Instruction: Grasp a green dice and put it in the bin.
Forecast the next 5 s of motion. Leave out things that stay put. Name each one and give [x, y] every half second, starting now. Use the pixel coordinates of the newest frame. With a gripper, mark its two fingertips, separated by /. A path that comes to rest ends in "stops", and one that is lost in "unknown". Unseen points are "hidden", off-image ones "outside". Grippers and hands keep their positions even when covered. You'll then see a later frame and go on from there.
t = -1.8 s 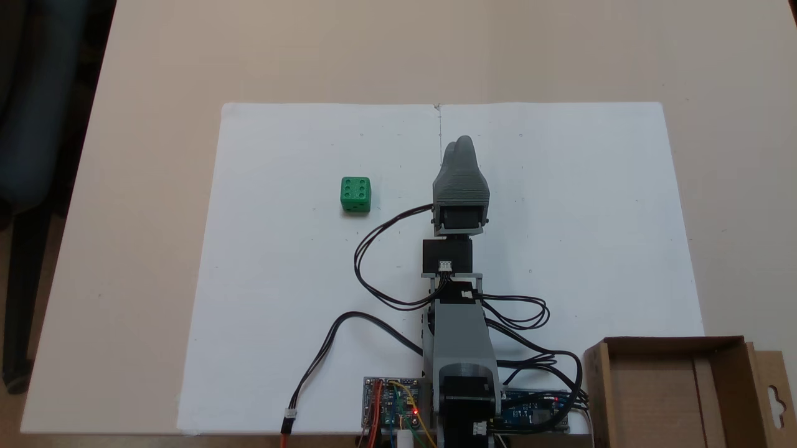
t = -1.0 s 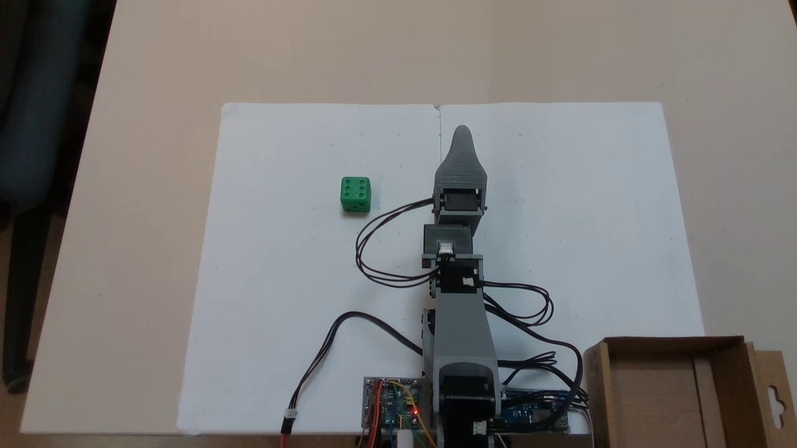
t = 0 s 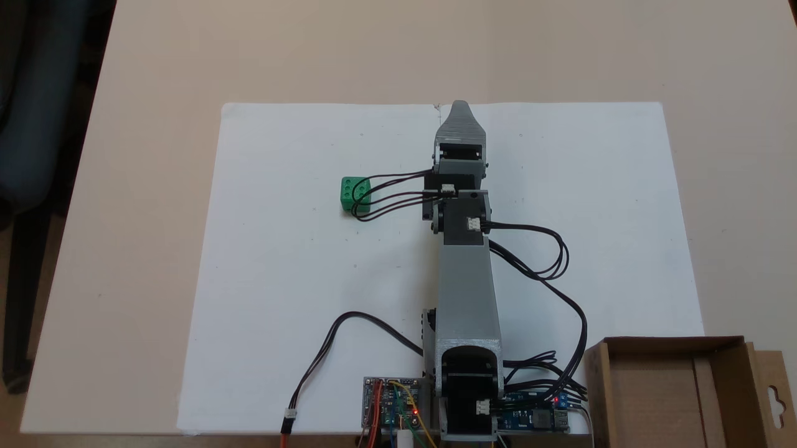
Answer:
gripper: [459, 72]/[452, 112] [437, 87]/[430, 136] [422, 143]/[414, 193] [402, 136]/[391, 186] [373, 121]/[364, 171] [360, 108]/[349, 156] [361, 112]/[350, 156] [341, 122]/[334, 165] [337, 118]/[330, 161] [339, 121]/[332, 164] [339, 126]/[332, 168]

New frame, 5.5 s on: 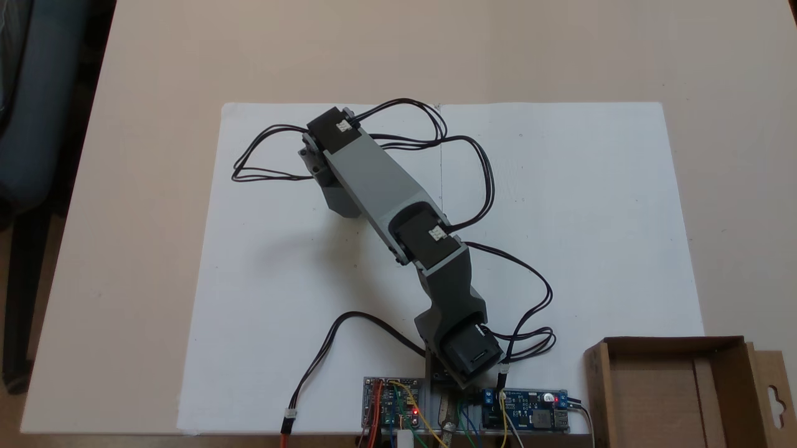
gripper: [334, 137]/[329, 178] [334, 138]/[329, 178] [339, 146]/[334, 184] [336, 150]/[331, 188] [341, 154]/[336, 191] [347, 152]/[340, 189] [346, 156]/[340, 191] [342, 167]/[337, 195] [339, 173]/[336, 194] [363, 150]/[357, 169] [470, 98]/[456, 117]

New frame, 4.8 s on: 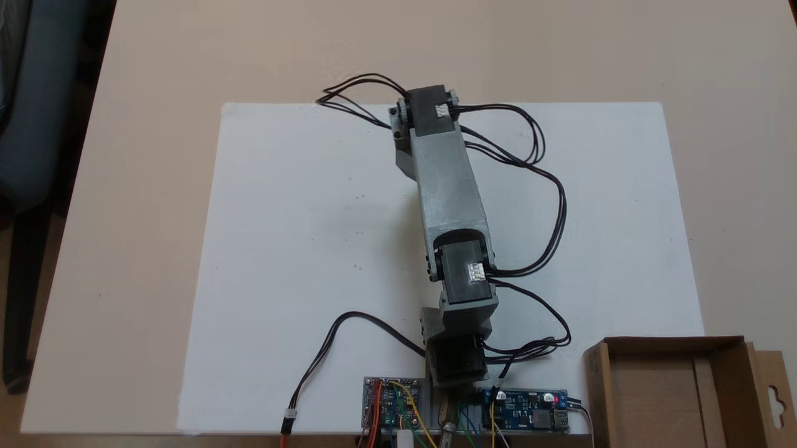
gripper: [422, 111]/[410, 131] [557, 86]/[538, 104] [743, 183]/[713, 195] [791, 329]/[755, 333] [780, 372]/[746, 375] outside/[741, 382] outside/[733, 289] [755, 108]/[697, 141] outside/[540, 50] [472, 69]/[461, 113] [469, 82]/[459, 119]

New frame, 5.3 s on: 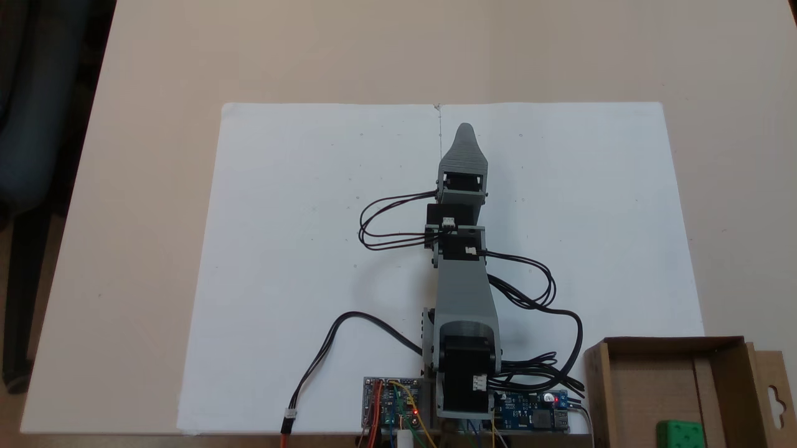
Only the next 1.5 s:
gripper: [465, 102]/[456, 134] [467, 136]/[457, 154] [473, 155]/[462, 150] [472, 155]/[462, 150]

